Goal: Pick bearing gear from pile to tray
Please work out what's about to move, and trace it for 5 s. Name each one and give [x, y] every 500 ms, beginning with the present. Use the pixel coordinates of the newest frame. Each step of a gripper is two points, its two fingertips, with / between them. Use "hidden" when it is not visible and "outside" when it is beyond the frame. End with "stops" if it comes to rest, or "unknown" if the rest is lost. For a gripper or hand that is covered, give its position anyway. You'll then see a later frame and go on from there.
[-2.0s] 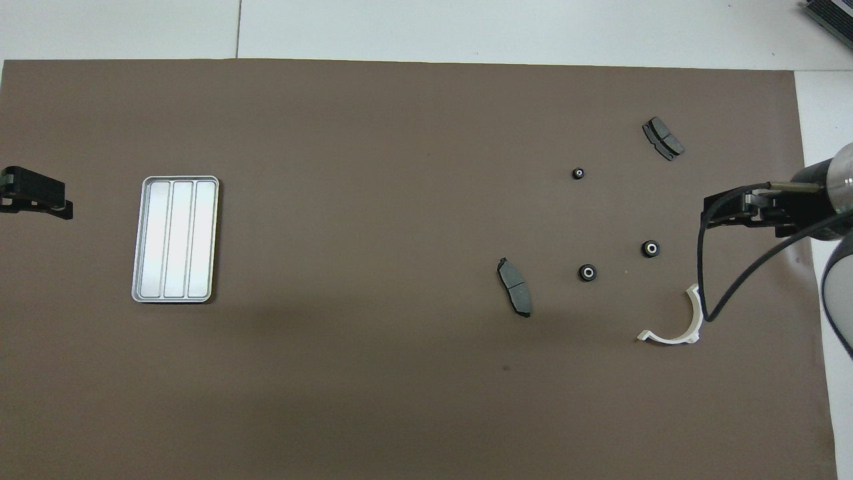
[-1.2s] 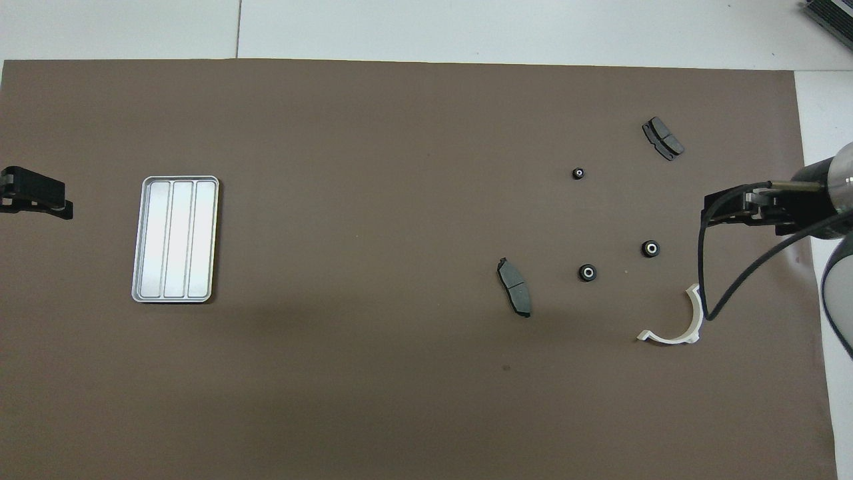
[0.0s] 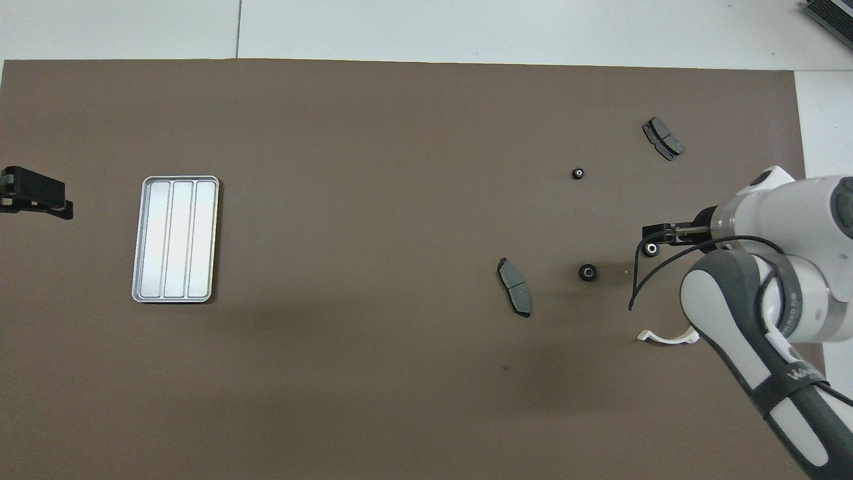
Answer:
black bearing gear: [650, 248] [650, 248] hidden hidden hidden hidden hidden hidden hidden hidden [408, 267]
robot's left gripper: [62, 209]/outside [62, 209]/outside [62, 209]/outside [62, 209]/outside [62, 209]/outside [62, 209]/outside [62, 209]/outside [62, 209]/outside [62, 208]/outside [56, 185]/outside [62, 183]/outside
robot's right gripper: [696, 237]/[647, 237] [685, 243]/[640, 244] [671, 249]/[641, 249] [666, 248]/[643, 248] [657, 238]/[640, 239] [582, 231]/[565, 230] [503, 239]/[486, 236] [457, 250]/[440, 246] [432, 255]/[415, 251] [423, 263]/[395, 258] [500, 229]/[452, 220]

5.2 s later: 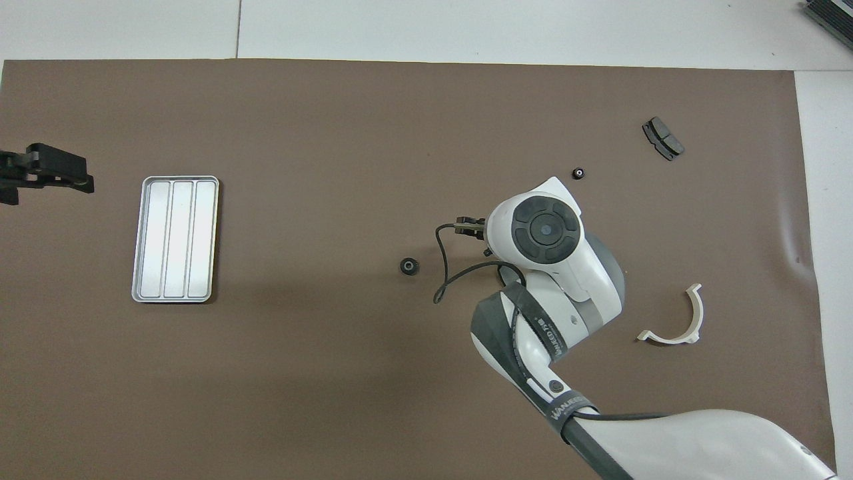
robot's left gripper: [87, 182]/[15, 194] [254, 163]/[196, 178] [384, 194]/[334, 209] [419, 226]/[372, 237] [424, 244]/[377, 253] [433, 261]/[389, 266] [431, 260]/[391, 262] [429, 258]/[391, 259] [423, 259]/[395, 258] [416, 258]/[399, 258] [414, 256]/[397, 256]
robot's right gripper: [524, 236]/[476, 229] [602, 245]/[554, 245] [613, 260]/[567, 263] [599, 270]/[570, 271] [591, 271]/[574, 272] [584, 254]/[567, 254] [585, 240]/[568, 240] [582, 237]/[565, 236] [547, 235]/[530, 234] [528, 241]/[510, 239] [516, 240]/[498, 238]

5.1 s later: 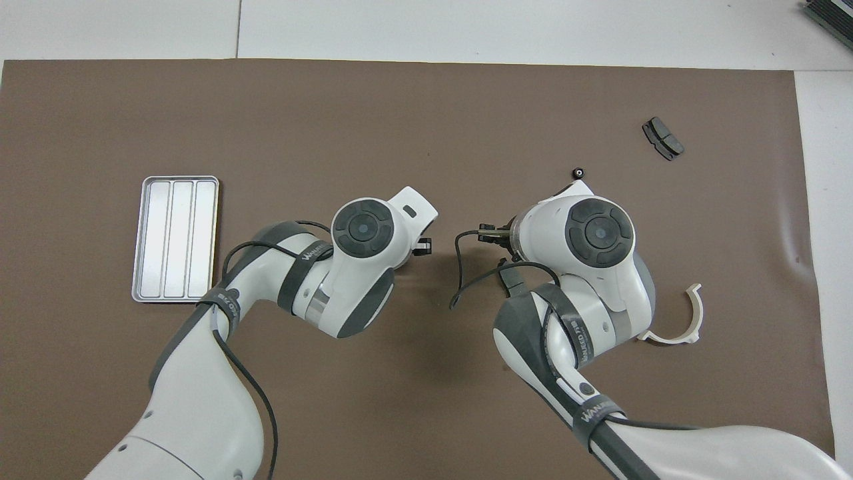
black bearing gear: hidden [266, 199] [164, 205] [174, 217] [187, 224] hidden [187, 224] stops
robot's left gripper: [405, 249]/[388, 250] [266, 186]/[248, 189] [168, 195]/[149, 197] [184, 211]/[154, 214] [220, 192]/[178, 196] [352, 206]/[311, 216] [410, 238]/[370, 246] [404, 252]/[367, 258] [413, 260]/[377, 265] [415, 264]/[382, 268] [410, 267]/[382, 270]
robot's right gripper: [515, 239]/[497, 237] [465, 250]/[448, 247] [404, 270]/[387, 266] [431, 256]/[387, 245] [515, 201]/[469, 193] [589, 175]/[551, 173] [595, 177]/[569, 175] [581, 169]/[570, 169] [567, 160]/[555, 159] [547, 175]/[535, 174] [521, 191]/[509, 190]

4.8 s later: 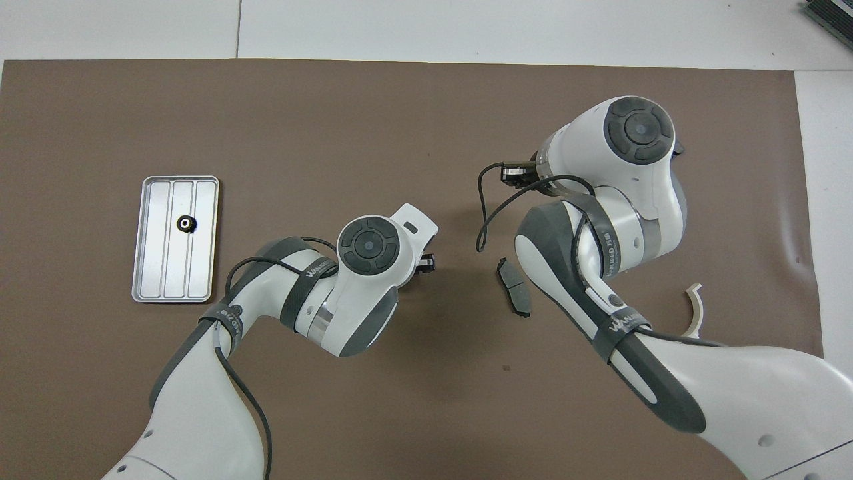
black bearing gear: hidden hidden hidden hidden [156, 216] [153, 230] [161, 246] [163, 248] hidden [163, 248] [163, 248]
robot's left gripper: [412, 266]/[382, 270] [406, 266]/[383, 269] [402, 266]/[385, 268] [349, 229]/[332, 233] [198, 206]/[180, 208] [153, 223]/[135, 224] [167, 243]/[142, 243] [194, 223]/[150, 223] [345, 236]/[300, 242] [420, 264]/[380, 269] [422, 266]/[383, 267]
robot's right gripper: [531, 184]/[519, 183] [506, 202]/[494, 201] [478, 221]/[466, 220] [453, 234]/[441, 232] [421, 267]/[409, 265] [438, 270]/[401, 265] [516, 210]/[468, 197] [611, 165]/[558, 151] [698, 180]/[634, 167] [779, 202]/[707, 192] [768, 217]/[696, 207]

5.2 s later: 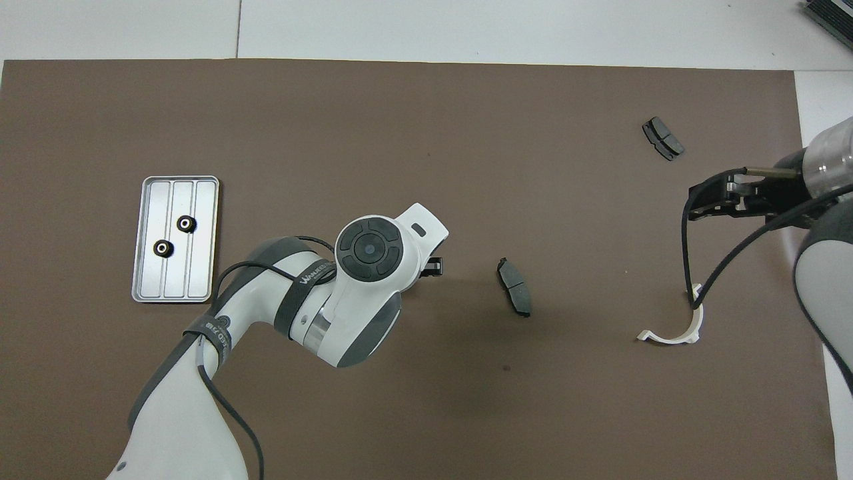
small black bearing gear: hidden hidden hidden hidden hidden hidden hidden hidden [253, 213] [165, 235] [179, 266]
robot's left gripper: [421, 268]/[383, 268] [419, 271]/[381, 270] [416, 273]/[379, 271] [423, 276]/[388, 273] [423, 280]/[393, 277] [417, 279]/[398, 277] [416, 280]/[404, 279] [388, 257]/[376, 257] [230, 194]/[217, 196] [168, 234]/[155, 235] [181, 263]/[166, 264]

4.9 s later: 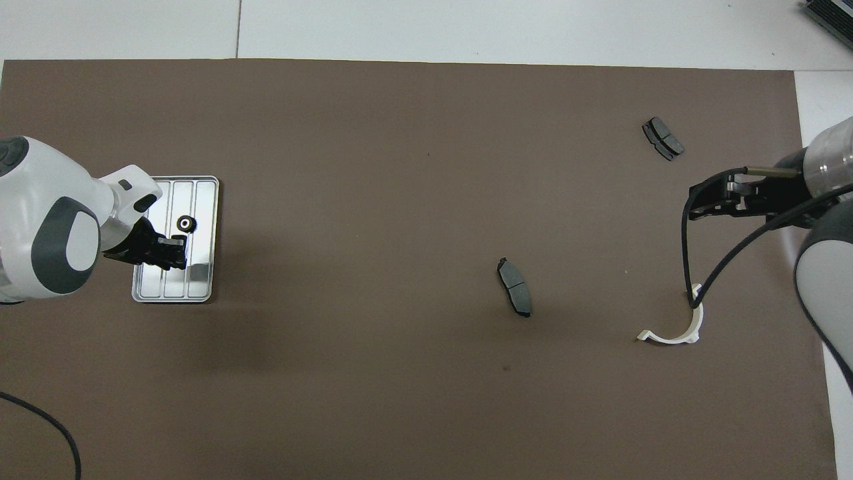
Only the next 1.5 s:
robot's left gripper: [179, 261]/[166, 262] [189, 257]/[157, 259] [162, 202]/[107, 204] [90, 189]/[19, 191]

